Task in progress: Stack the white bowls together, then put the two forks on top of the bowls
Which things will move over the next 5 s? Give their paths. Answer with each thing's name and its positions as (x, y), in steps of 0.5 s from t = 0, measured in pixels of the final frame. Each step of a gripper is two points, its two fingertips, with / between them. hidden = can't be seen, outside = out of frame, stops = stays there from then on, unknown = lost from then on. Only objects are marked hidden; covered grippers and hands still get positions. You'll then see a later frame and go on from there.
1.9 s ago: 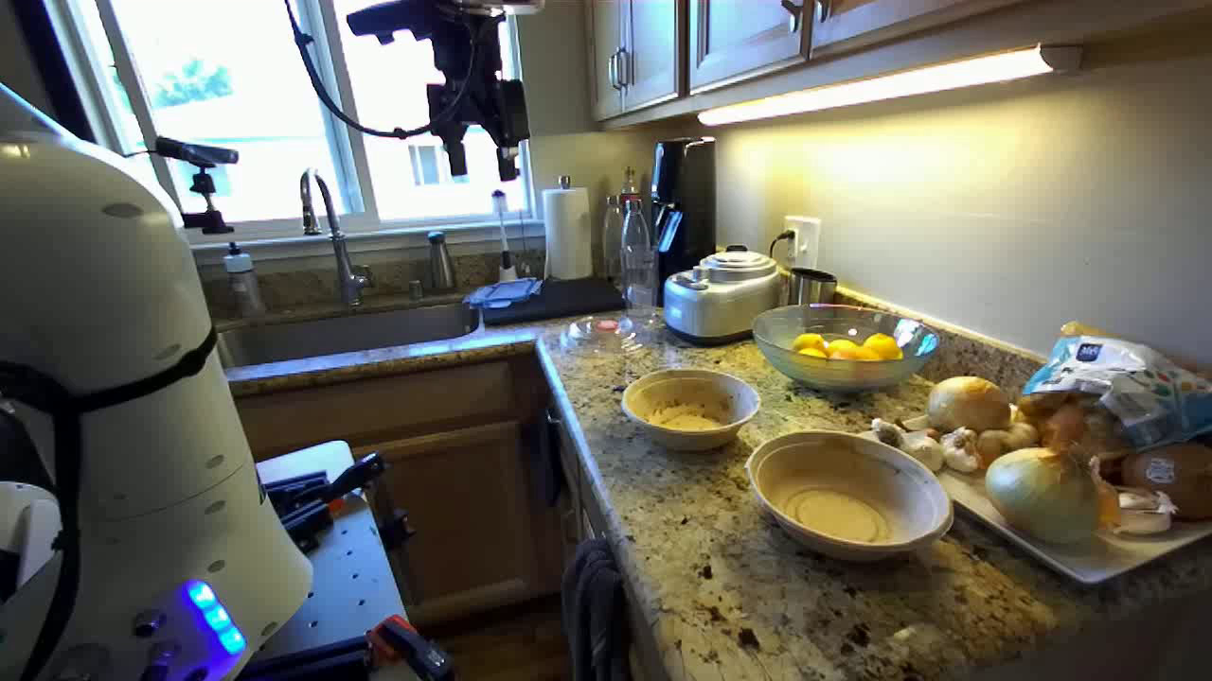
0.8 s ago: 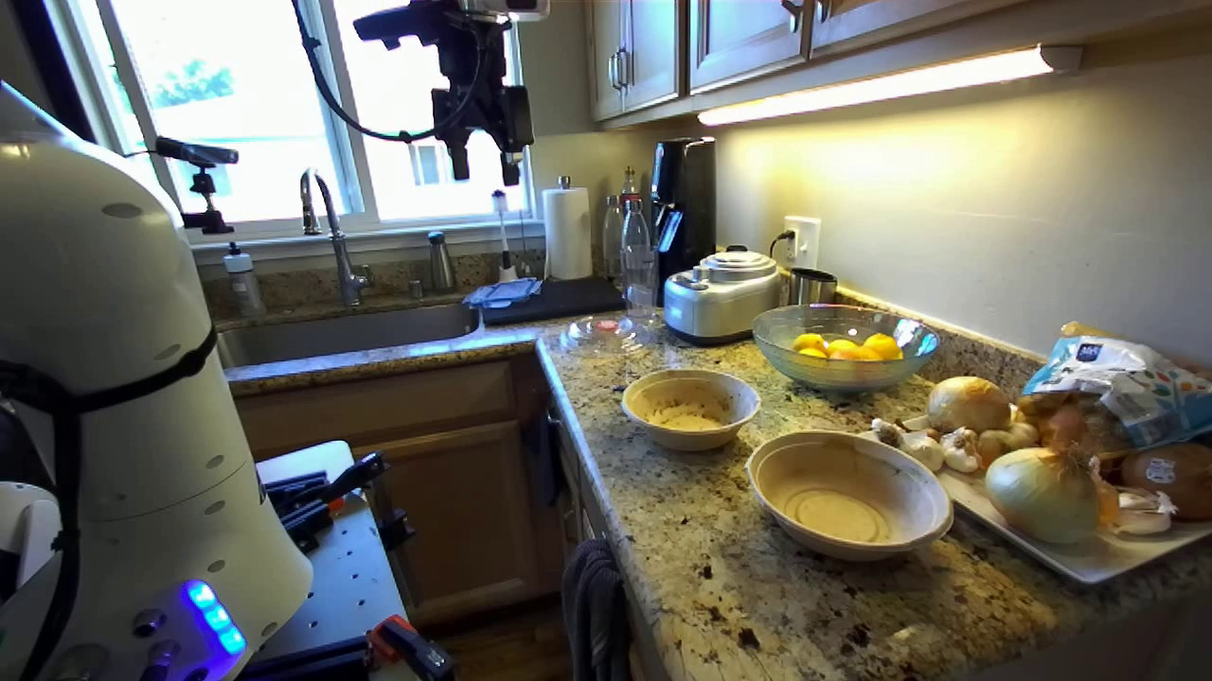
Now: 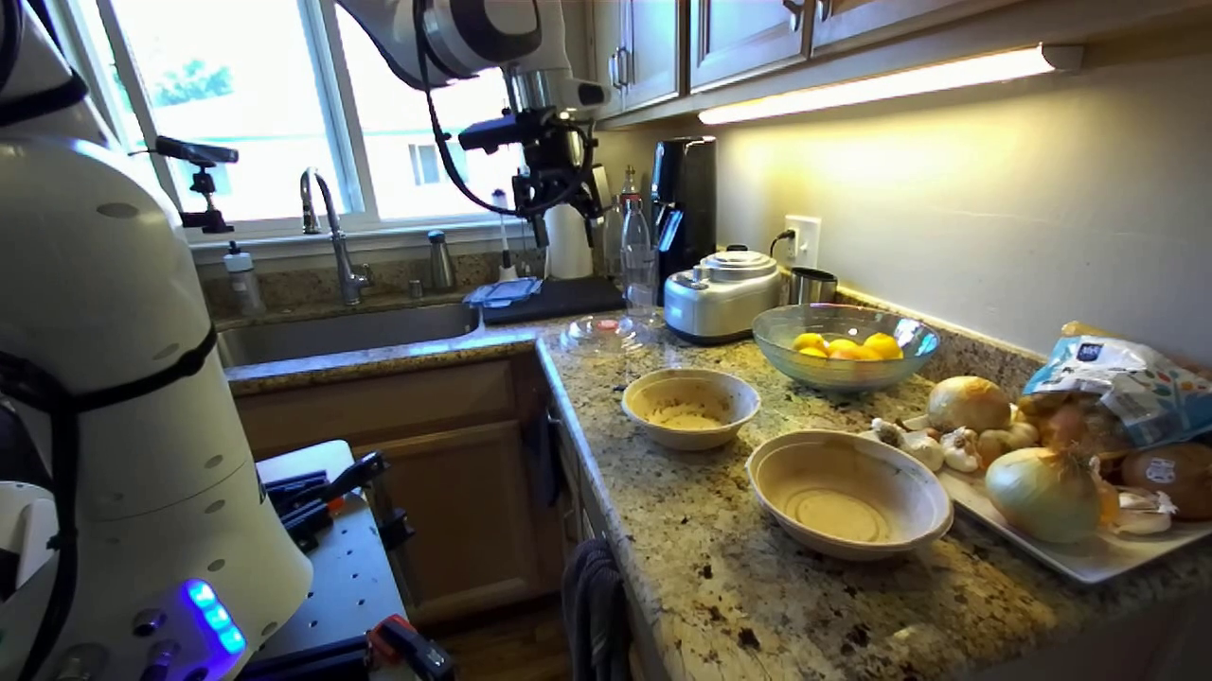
white bowl with food scraps: (691, 409) (691, 409) (691, 409) (691, 409) (691, 409) (691, 409) (691, 409) (686, 406) (686, 406) (692, 393) (708, 359)
gripper: (595, 244)/(547, 245) (627, 277)/(587, 282) (629, 282)/(590, 286) (632, 309)/(594, 312) (640, 346)/(604, 346) (647, 367)/(611, 366) (653, 383)/(624, 382) (647, 387)/(636, 386) (646, 384)/(644, 384) (649, 372)/(646, 372) (657, 330)/(654, 332)

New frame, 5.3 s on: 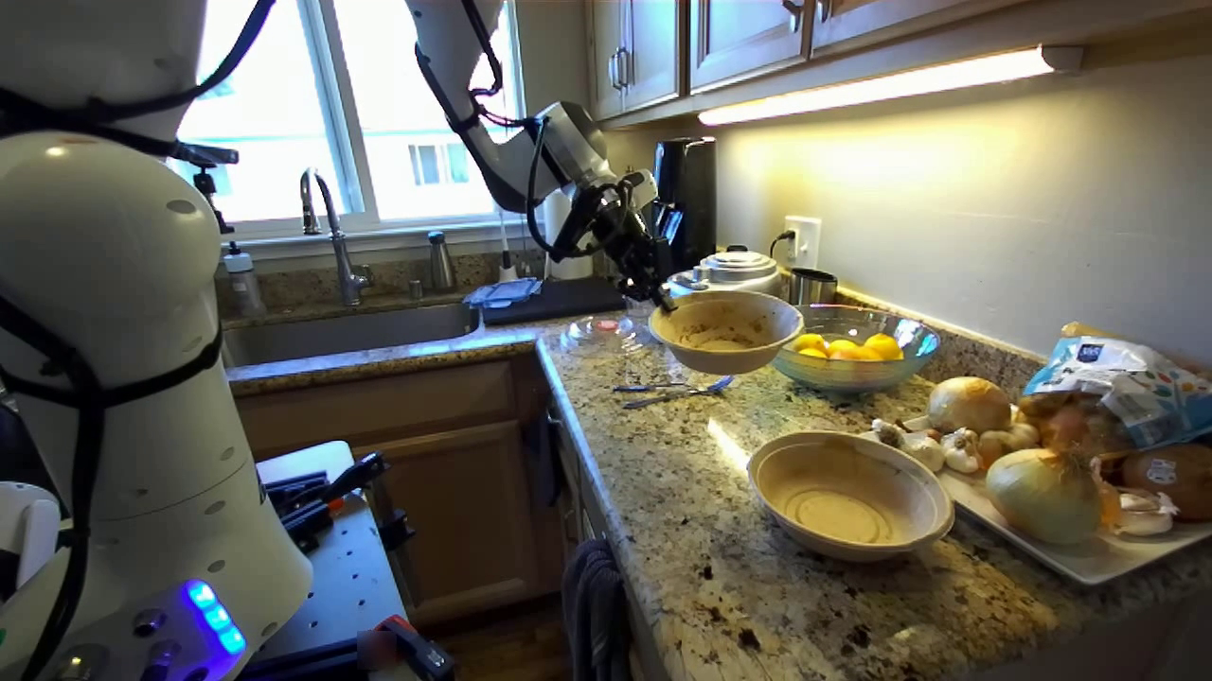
white bowl with food scraps: (725, 331) (762, 365) (800, 400) (833, 432) (851, 452) (855, 465) stops
gripper: (672, 309)/(670, 311) (710, 316)/(708, 318) (744, 346)/(742, 348) (775, 394)/(773, 395) (798, 410)/(796, 412) (789, 414)/(781, 420) (759, 337)/(736, 354) (702, 327)/(681, 330) (669, 359)/(660, 346) (661, 359)/(653, 343) (659, 367)/(657, 349)

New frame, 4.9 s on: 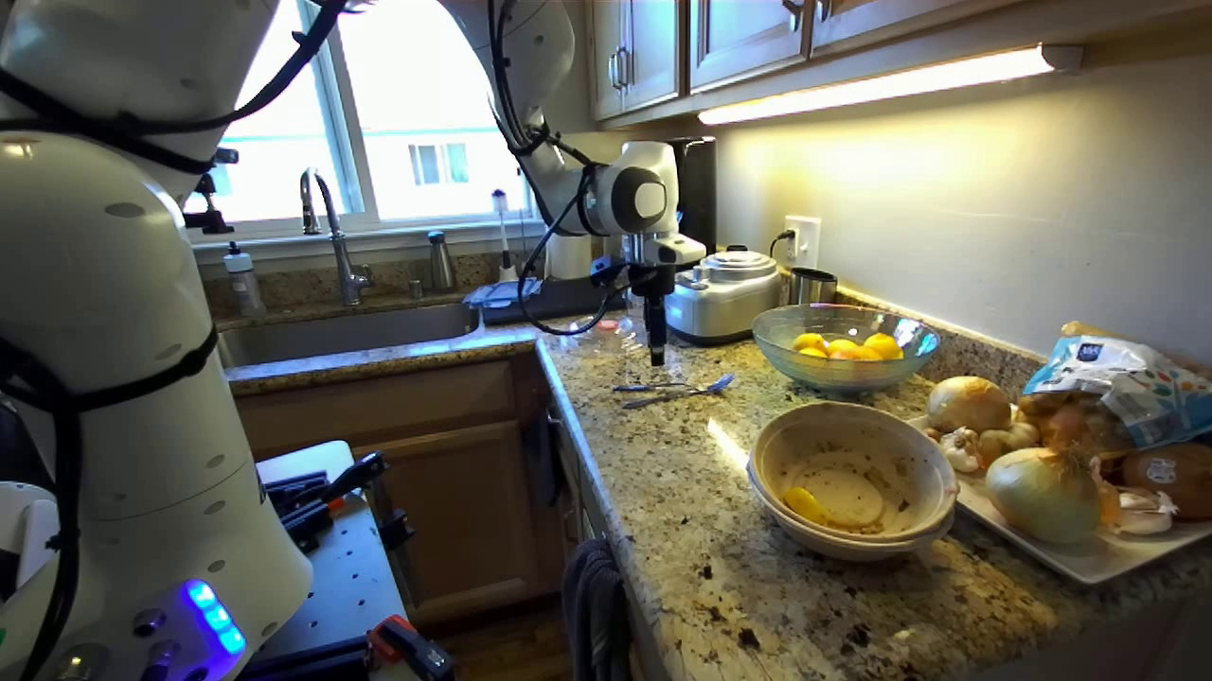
gripper: (659, 363)/(654, 346) (664, 380)/(667, 360) (663, 390)/(669, 369) (665, 389)/(669, 377) (670, 384)/(670, 383) (669, 378)/(669, 376) (675, 344)/(674, 343) (665, 351)/(662, 343) (659, 370)/(663, 352) (661, 389)/(668, 370) (667, 388)/(671, 377)

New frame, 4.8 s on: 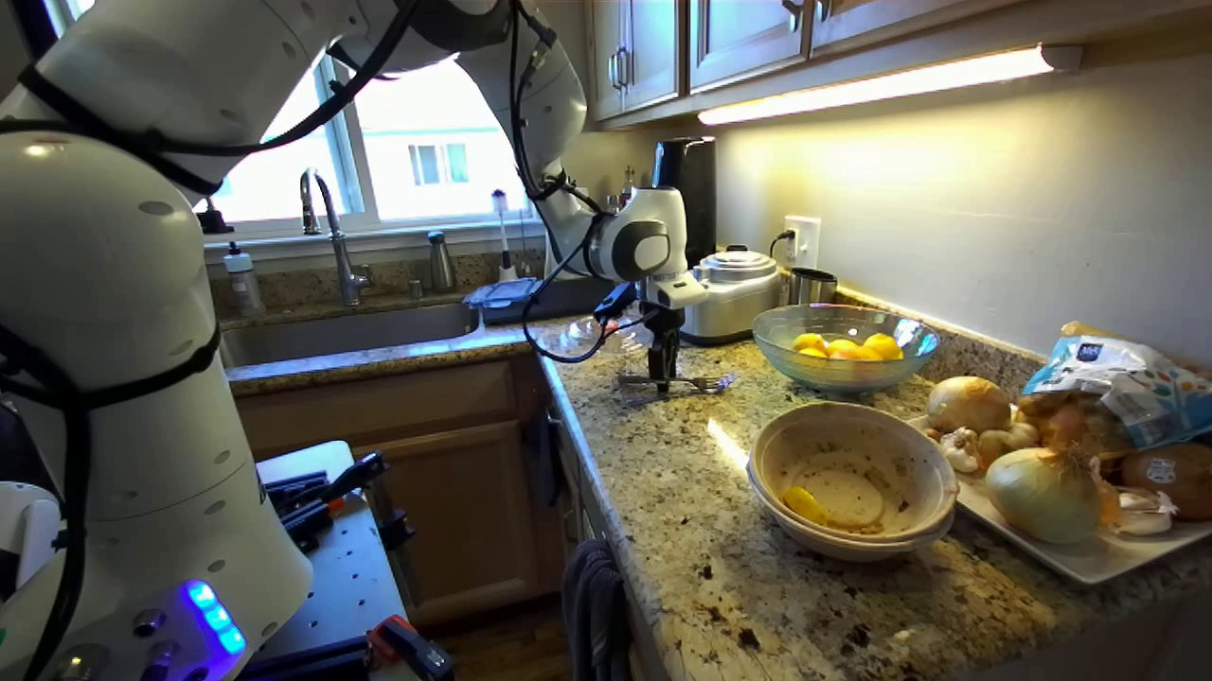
gripper: (664, 391)/(670, 375) (670, 383)/(672, 378) (672, 380)/(673, 378) (672, 361)/(673, 360) (668, 345)/(668, 344) (664, 368)/(667, 357) (664, 383)/(677, 361) (667, 375)/(681, 356) (659, 372)/(670, 358) (654, 381)/(666, 367) (654, 388)/(667, 373)

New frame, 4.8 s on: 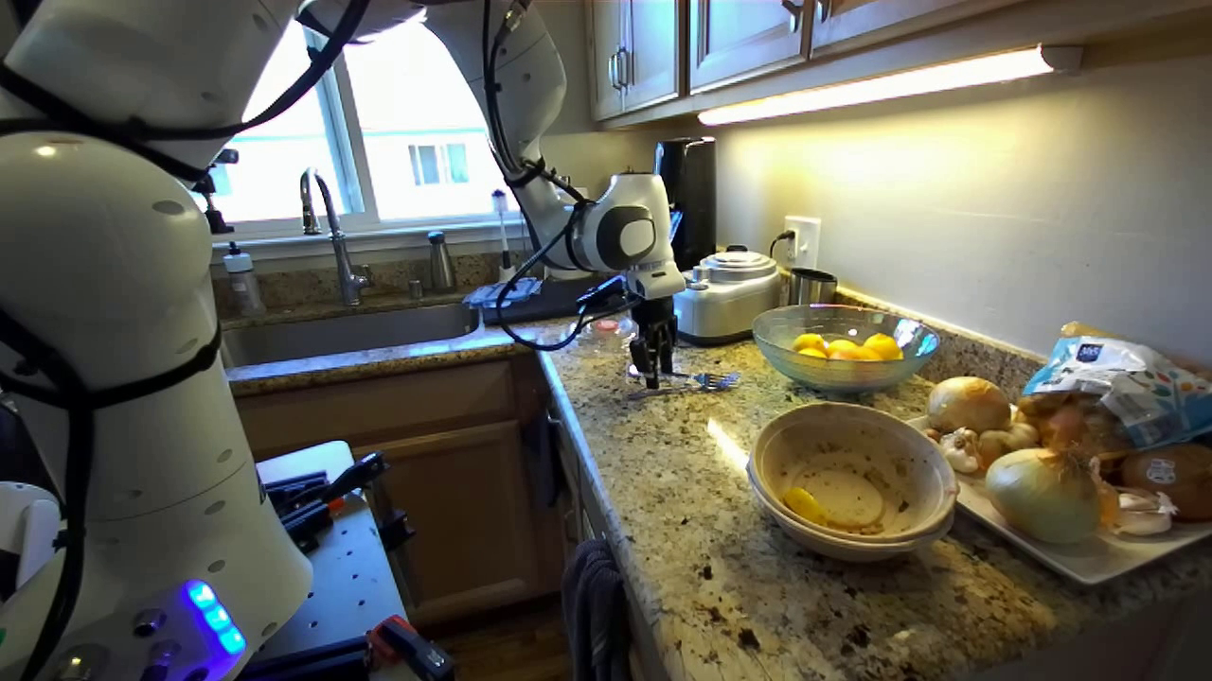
gripper: (654, 386)/(667, 371) (658, 388)/(670, 373) (670, 376)/(680, 360) (674, 375)/(681, 363) (674, 378)/(679, 367) (672, 387)/(682, 368) (680, 383)/(684, 376) (682, 379)/(683, 377) (688, 362)/(689, 361) (666, 349)/(668, 344) (642, 363)/(646, 348)

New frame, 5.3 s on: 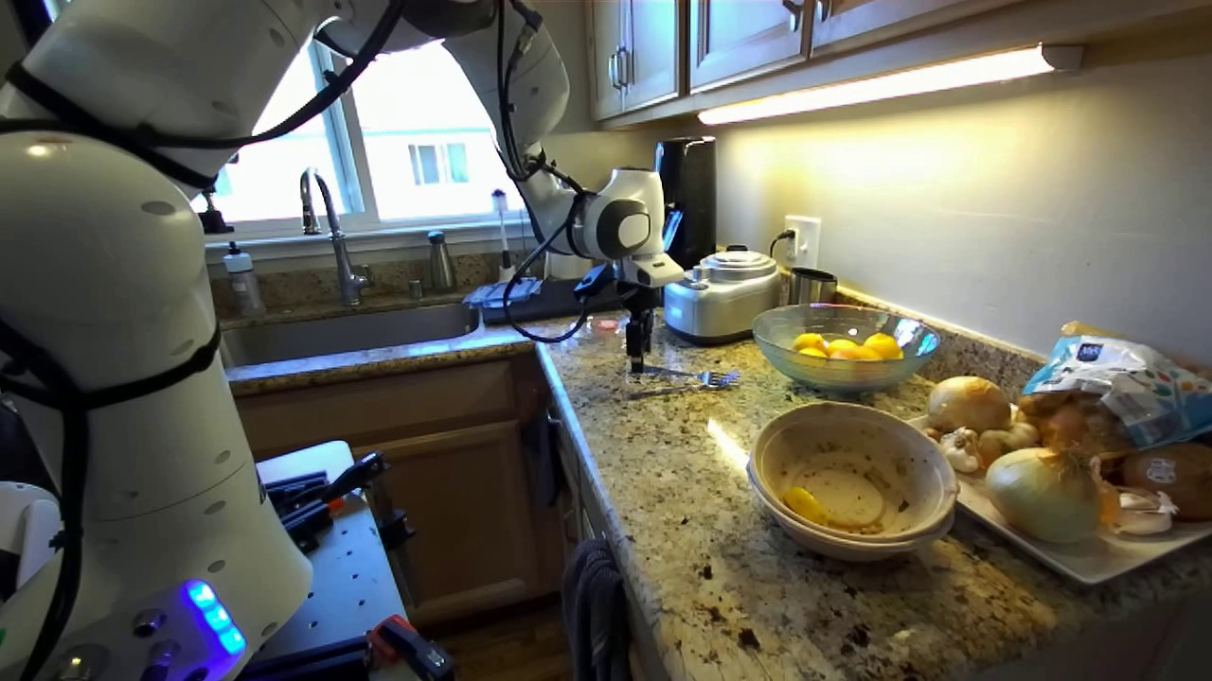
gripper: (639, 370)/(645, 351) (639, 384)/(646, 368) (646, 377)/(648, 371) (648, 375)/(649, 373) (656, 365)/(656, 363) (664, 350)/(664, 349) (679, 364)/(679, 357) (691, 379)/(686, 364) (698, 385)/(686, 369) stops

